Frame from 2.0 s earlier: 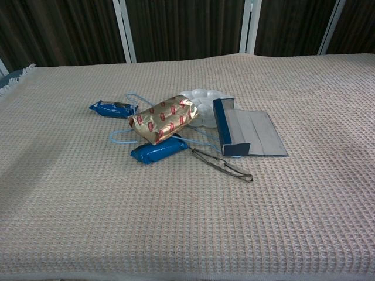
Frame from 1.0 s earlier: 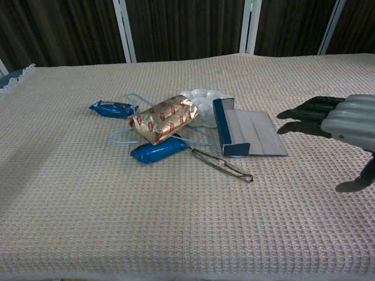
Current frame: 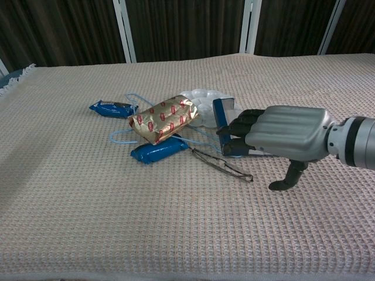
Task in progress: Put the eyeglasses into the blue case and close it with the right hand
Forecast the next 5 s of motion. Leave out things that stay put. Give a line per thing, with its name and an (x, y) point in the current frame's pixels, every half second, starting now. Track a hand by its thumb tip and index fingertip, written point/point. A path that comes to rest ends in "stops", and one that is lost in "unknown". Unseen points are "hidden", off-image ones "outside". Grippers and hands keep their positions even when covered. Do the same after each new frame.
wire-rimmed eyeglasses: (222, 164) (222, 164) (226, 166) (246, 174) (277, 186) (277, 186) (277, 186) (273, 187) (261, 188) (251, 188) (251, 188)
silver robot hand: (270, 187)/(224, 154) (263, 194)/(219, 161) (265, 197)/(222, 166) (289, 205)/(245, 175) (340, 227)/(286, 192) (338, 198)/(289, 163) (354, 214)/(302, 180) (356, 234)/(301, 200) (338, 240)/(286, 207) (310, 217)/(270, 188) (281, 189)/(255, 169)

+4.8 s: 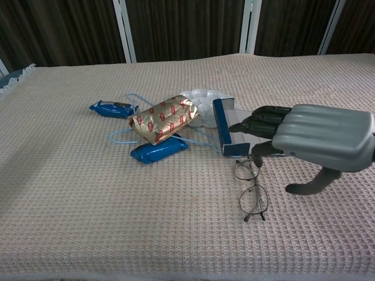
wire-rimmed eyeglasses: (251, 188) (251, 188) (251, 188) (252, 186) (258, 177) (278, 149) (282, 126) (270, 121) (256, 128) (249, 133) (240, 138)
blue glasses case: (247, 131) (247, 131) (247, 131) (247, 131) (247, 131) (247, 131) (247, 131) (247, 131) (247, 131) (247, 135) (242, 140)
silver robot hand: (287, 188)/(259, 166) (274, 190)/(250, 173) (264, 192)/(245, 179) (259, 192)/(250, 183) (261, 181)/(265, 174) (282, 152)/(287, 145) (286, 127)/(289, 121) (274, 121)/(278, 116) (260, 128)/(264, 122) (253, 134)/(256, 128) (243, 139)/(246, 133)

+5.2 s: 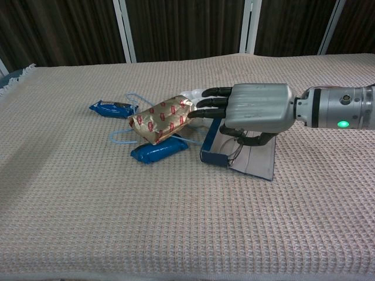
wire-rimmed eyeglasses: (236, 140) (248, 135) (230, 138) (232, 138) (233, 138) (233, 138) (227, 138) (218, 136) stops
silver robot hand: (238, 140)/(241, 135) (252, 135)/(255, 129) (234, 140)/(238, 135) (242, 139)/(216, 123) (254, 133)/(213, 109) (242, 138)/(198, 114) (231, 135)/(189, 107) (220, 133)/(178, 102) (219, 133)/(178, 101) (222, 132)/(180, 98) (233, 128)/(188, 92)

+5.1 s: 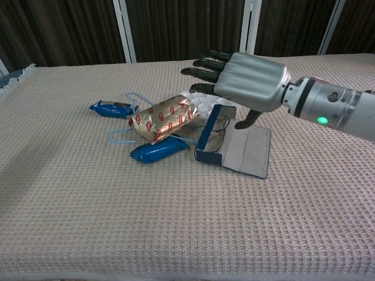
silver robot hand: (236, 127)/(190, 91) (279, 151)/(265, 126) (283, 160)/(276, 140) (277, 157)/(270, 141) (275, 155)/(269, 142) (273, 153)/(266, 140) (270, 151)/(262, 141) (267, 151)/(259, 140) (265, 151)/(255, 137) (264, 150)/(254, 136) (263, 150)/(252, 133)

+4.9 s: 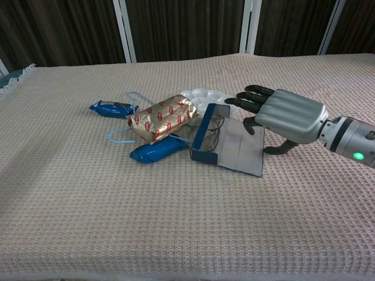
wire-rimmed eyeglasses: (212, 133) (208, 132) (203, 132) (200, 131) (199, 131) (200, 131) (207, 129) (221, 133) (254, 144) (279, 158) (289, 157)
blue glasses case: (228, 140) (224, 139) (219, 136) (213, 134) (209, 132) (207, 131) (208, 127) (224, 131) (257, 143) (286, 157) (295, 154)
silver robot hand: (264, 150)/(253, 134) (260, 148)/(250, 131) (254, 141)/(247, 129) (247, 138)/(241, 128) (241, 135)/(236, 126) (236, 135)/(232, 127) (236, 134)/(237, 128) (252, 142)/(252, 136) (284, 156)/(287, 150) (312, 169)/(314, 163) (311, 160)/(312, 151)

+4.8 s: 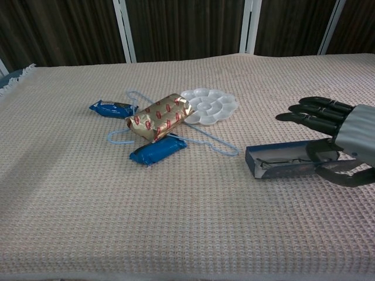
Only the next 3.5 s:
wire-rimmed eyeglasses: (289, 162) (289, 150) (289, 148) (288, 146) hidden hidden hidden hidden
blue glasses case: (296, 159) (293, 147) (291, 144) stops
silver robot hand: (316, 170)/(318, 162) (302, 145)/(302, 135) (296, 140)/(295, 129) (294, 137)/(293, 126) (297, 136)/(290, 118) (304, 136)/(289, 105) (325, 126)/(308, 68) outside

